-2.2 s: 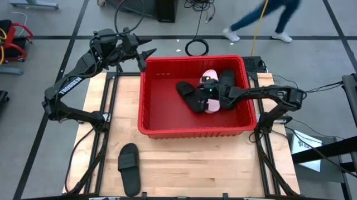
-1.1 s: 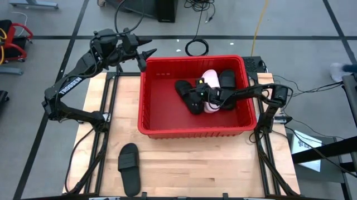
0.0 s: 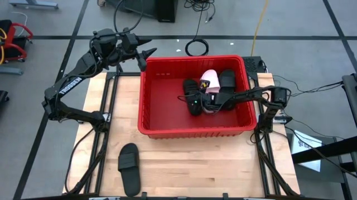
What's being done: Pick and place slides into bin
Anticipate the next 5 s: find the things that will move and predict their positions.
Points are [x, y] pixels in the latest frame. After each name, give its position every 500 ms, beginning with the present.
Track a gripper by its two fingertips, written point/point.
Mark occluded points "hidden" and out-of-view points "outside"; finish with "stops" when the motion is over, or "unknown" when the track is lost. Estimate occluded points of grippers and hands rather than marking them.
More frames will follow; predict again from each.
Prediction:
robot's left gripper: [151, 40]/[156, 48] [151, 40]/[156, 48] [151, 40]/[156, 48] [148, 40]/[153, 49] [136, 49]/[141, 59] [142, 71]/[144, 82] [148, 99]/[149, 111] [149, 132]/[149, 144] [150, 153]/[150, 164] [150, 157]/[151, 167] [149, 163]/[148, 172]
robot's right gripper: [195, 90]/[195, 90] [194, 90]/[194, 87] [193, 92]/[194, 87] [192, 89]/[195, 83] [195, 85]/[199, 78] [190, 101]/[194, 93] [190, 117]/[192, 109] [188, 137]/[189, 129] [187, 147]/[187, 139] [189, 151]/[188, 143] [189, 150]/[188, 142]

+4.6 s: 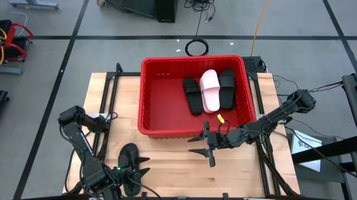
large black slide sandal: [129, 169] [129, 169] [129, 169] [129, 169] [129, 169] [130, 169] [131, 168] [132, 171] [134, 174] [138, 178] [143, 182]
robot's left gripper: [150, 158]/[150, 168] [147, 163]/[147, 172] [139, 165]/[140, 174] [131, 160]/[132, 168] [132, 158]/[133, 166] [127, 155]/[128, 163] [126, 154]/[127, 159] [127, 156]/[127, 157] [132, 160]/[132, 160] [135, 162]/[135, 162] [145, 168]/[145, 168]

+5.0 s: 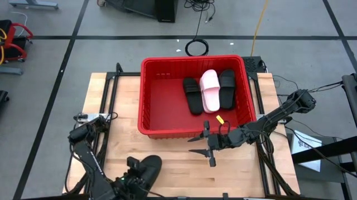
large black slide sandal: [143, 182] [144, 175] [144, 163] [146, 140] [152, 119] [157, 103] [164, 93] [167, 89] [169, 87] [172, 86] [176, 86]
robot's left gripper: [145, 168]/[145, 168] [149, 160]/[149, 160] [149, 149]/[149, 149] [149, 121]/[149, 121] [152, 100]/[152, 100] [161, 86]/[161, 86] [167, 74]/[167, 74] [173, 75]/[173, 75] [173, 76]/[173, 76] [175, 75]/[175, 75] [177, 73]/[177, 73]
robot's right gripper: [189, 150]/[188, 142] [189, 150]/[188, 142] [188, 144]/[188, 136] [190, 134]/[191, 126] [195, 113]/[198, 106] [201, 96]/[206, 90] [203, 91]/[208, 85] [204, 86]/[208, 80] [204, 83]/[208, 78] stops

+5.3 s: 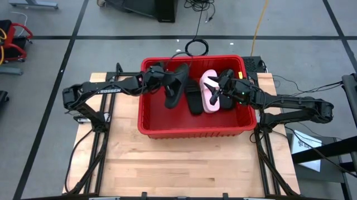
large black slide sandal: [177, 86] [182, 88] [186, 90] [188, 90] [190, 90] [192, 91] stops
robot's left gripper: [175, 74]/[175, 74] [181, 75]/[181, 75] [186, 77]/[186, 77] [187, 77]/[187, 77] [188, 78]/[188, 78] [190, 81]/[190, 81] [191, 78]/[191, 78] [190, 79]/[190, 79] [191, 77]/[191, 78] [192, 79]/[193, 84] [190, 80]/[191, 88]

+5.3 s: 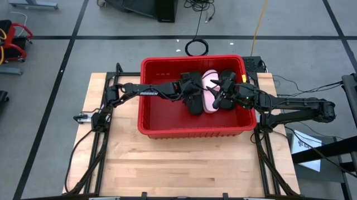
robot's left gripper: [192, 82]/[193, 90] [193, 84]/[194, 91] [194, 86]/[195, 94] [193, 85]/[194, 93] [187, 83]/[189, 92] [178, 86]/[180, 95] [161, 89]/[164, 98] [149, 91]/[152, 100] [140, 93]/[143, 101] [134, 94]/[136, 102] [134, 96]/[136, 103]
robot's right gripper: [206, 85]/[210, 80] [207, 86]/[210, 81] [207, 86]/[210, 81] [206, 86]/[210, 81] [205, 90]/[208, 85] [206, 103]/[208, 97] [220, 106]/[220, 99] [222, 107]/[223, 99] [236, 105]/[236, 98] [247, 102]/[246, 96] [244, 105]/[243, 98]

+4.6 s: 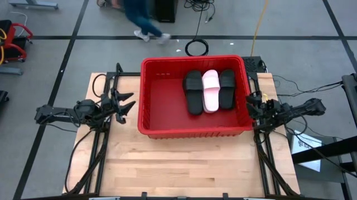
robot's right gripper: [246, 103]/[245, 97] [243, 106]/[242, 99] [239, 108]/[238, 102] [231, 114]/[231, 107] [233, 112]/[233, 105] stops

